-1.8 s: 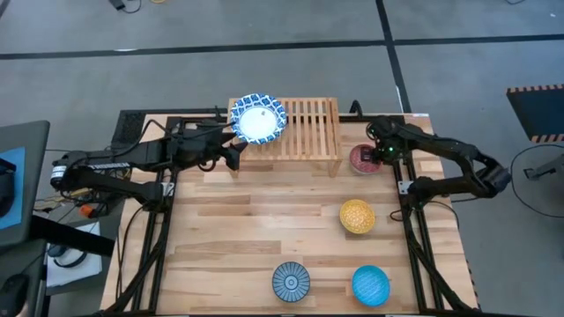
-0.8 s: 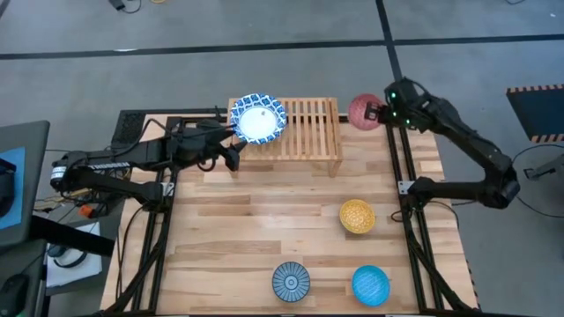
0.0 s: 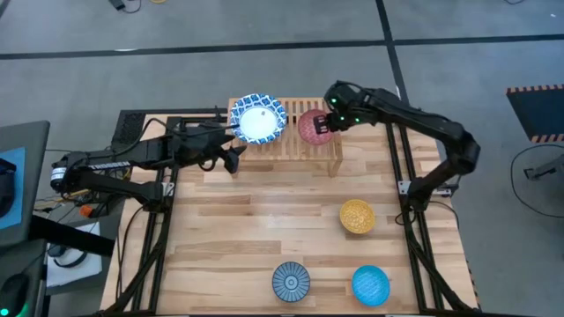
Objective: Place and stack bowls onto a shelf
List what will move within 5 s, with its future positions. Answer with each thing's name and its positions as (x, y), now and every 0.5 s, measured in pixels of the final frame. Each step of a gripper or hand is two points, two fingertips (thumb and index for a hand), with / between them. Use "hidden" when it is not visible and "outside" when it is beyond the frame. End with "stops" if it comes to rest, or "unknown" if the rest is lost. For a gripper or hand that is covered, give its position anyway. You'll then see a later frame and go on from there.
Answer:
yellow patterned bowl: (357, 217) (357, 217) (357, 217) (357, 217) (357, 217) (357, 217) (357, 217) (357, 217) (353, 214) (333, 199) (313, 184)
robot's left gripper: (236, 137)/(246, 146) (235, 138)/(245, 147) (234, 137)/(244, 146) (233, 137)/(244, 145) (234, 139)/(245, 148) (235, 167)/(244, 178) (238, 176)/(246, 188) (243, 181)/(250, 193) (243, 180)/(251, 193) (264, 182)/(271, 194) (286, 170)/(293, 183)
robot's right gripper: (326, 126)/(327, 126) (325, 126)/(327, 126) (324, 121)/(327, 120) (321, 111)/(326, 110) (323, 113)/(334, 112) (345, 137)/(354, 132) (354, 201)/(360, 193) (369, 216)/(377, 210) (366, 219)/(375, 214) (350, 204)/(350, 204) (324, 175)/(325, 175)

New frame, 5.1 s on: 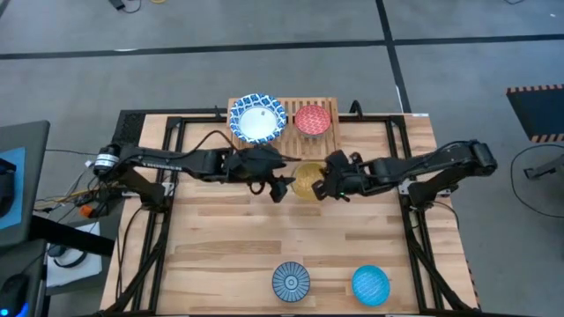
yellow patterned bowl: (309, 180) (302, 175) (294, 169) (296, 136) (311, 108) (312, 109) (310, 115) stops
robot's left gripper: (288, 166)/(295, 179) (279, 151)/(288, 163) (283, 151)/(284, 152) (288, 118)/(289, 119) (306, 96)/(307, 96) (301, 105)/(302, 105) (299, 105)/(301, 107) (299, 107)/(305, 110) (288, 94)/(295, 100) (281, 132)/(287, 141) (257, 157)/(261, 165)
robot's right gripper: (320, 171)/(321, 170) (305, 158)/(306, 157) (303, 155)/(306, 151) (324, 131)/(337, 120) (351, 122)/(365, 113) (352, 128)/(366, 119) (352, 128)/(366, 119) (352, 128)/(366, 119) (357, 156)/(370, 147) (357, 220)/(367, 210) (373, 268)/(379, 254)

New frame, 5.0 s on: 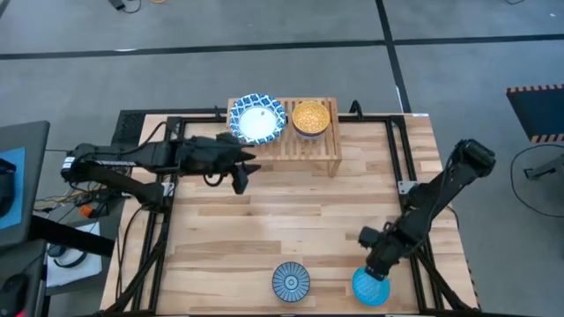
turquoise bowl: (370, 285) (370, 286) (351, 245) (321, 161) (310, 117) (312, 114) stops
robot's left gripper: (257, 157)/(261, 165) (257, 158)/(261, 167) (256, 152)/(261, 160) (253, 149)/(259, 157) (251, 151)/(257, 158) (247, 151)/(254, 158) (247, 150)/(254, 156) (248, 152)/(254, 159) (247, 155)/(254, 162) (247, 157)/(254, 164) (270, 197)/(273, 206)
robot's right gripper: (373, 268)/(379, 254) (374, 279)/(379, 268) (359, 242)/(360, 241) (325, 149)/(326, 148) (320, 112)/(321, 111) (322, 110)/(324, 110) (320, 104)/(329, 101) (317, 102)/(325, 99) (328, 99)/(337, 96) (330, 102)/(338, 99) (344, 116)/(353, 112)

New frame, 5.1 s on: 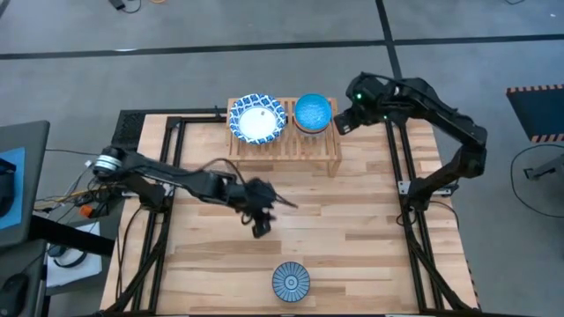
blue-grey striped bowl: (291, 282) (291, 282) (290, 281) (288, 273) (292, 213) (301, 115) (312, 106) stops
robot's left gripper: (275, 209)/(277, 218) (284, 240)/(286, 250) (286, 261)/(287, 271) (286, 261)/(286, 261) (290, 215)/(290, 215) (293, 92)/(293, 92) (310, 86)/(310, 86) (304, 90)/(304, 90) (305, 92)/(306, 94) (302, 86)/(305, 91) (298, 71)/(302, 77)
robot's right gripper: (346, 120)/(354, 116) (338, 154)/(346, 150) (344, 181)/(351, 173) (349, 197)/(356, 189) (351, 174)/(358, 167) (360, 128)/(368, 125) (359, 124)/(368, 121) (363, 121)/(372, 118) (362, 118)/(370, 116) (360, 118)/(368, 115) (358, 111)/(366, 107)

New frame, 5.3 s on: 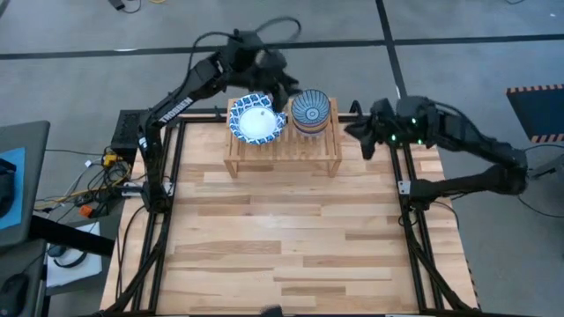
robot's left gripper: (299, 83)/(302, 90) (311, 135)/(312, 140) (256, 153)/(256, 156) (234, 174)/(234, 175) (236, 190)/(236, 190) (224, 193)/(224, 193) (221, 198)/(221, 198) (222, 192)/(222, 192) (223, 193)/(223, 193) (226, 189)/(226, 189) (226, 189)/(226, 189)
robot's right gripper: (344, 129)/(346, 126) (353, 144)/(353, 144) (348, 161)/(348, 161) (369, 167)/(369, 167) (372, 179)/(372, 179) (371, 183)/(371, 183) (362, 194)/(362, 194) (360, 204)/(359, 204) stops

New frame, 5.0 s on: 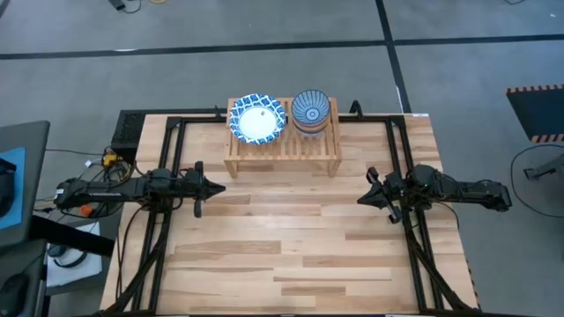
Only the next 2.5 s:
human hand: outside (13, 280)/(33, 282) (9, 278)/(27, 278) stops

